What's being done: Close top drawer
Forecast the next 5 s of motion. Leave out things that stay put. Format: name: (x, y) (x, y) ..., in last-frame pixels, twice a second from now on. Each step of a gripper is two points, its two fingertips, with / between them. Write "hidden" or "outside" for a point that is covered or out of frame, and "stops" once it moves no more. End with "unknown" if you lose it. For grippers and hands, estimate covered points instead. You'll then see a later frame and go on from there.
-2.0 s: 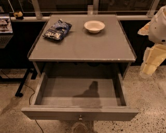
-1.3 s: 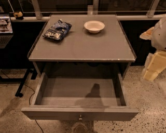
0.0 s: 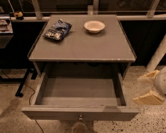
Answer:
gray wooden drawer with knob: (81, 92) (81, 92) (81, 92) (81, 92) (81, 92) (81, 92) (81, 92) (81, 88) (81, 84) (81, 78) (81, 75)
robot gripper with yellow fingers: (138, 79)/(133, 100) (135, 86)/(134, 91) (136, 91)/(135, 95) (135, 100)/(134, 103) (130, 111)/(129, 113) (125, 116)/(124, 119) (121, 118)/(120, 121) (118, 114)/(117, 116) (112, 105)/(112, 107) (112, 101)/(111, 103) (107, 93)/(106, 95)

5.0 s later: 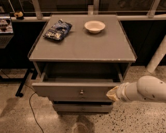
gray wooden drawer with knob: (81, 75) (82, 74) (82, 73) (82, 71) (82, 68) (82, 67) stops
robot gripper with yellow fingers: (107, 93)/(106, 95) (105, 92)/(104, 94) (104, 91)/(103, 93) (100, 87)/(99, 89) (97, 83)/(96, 85) (95, 80)/(95, 82) (95, 79)/(94, 81) (95, 79)/(95, 81) (99, 82)/(98, 84) (102, 85)/(101, 87) (101, 85)/(101, 87)

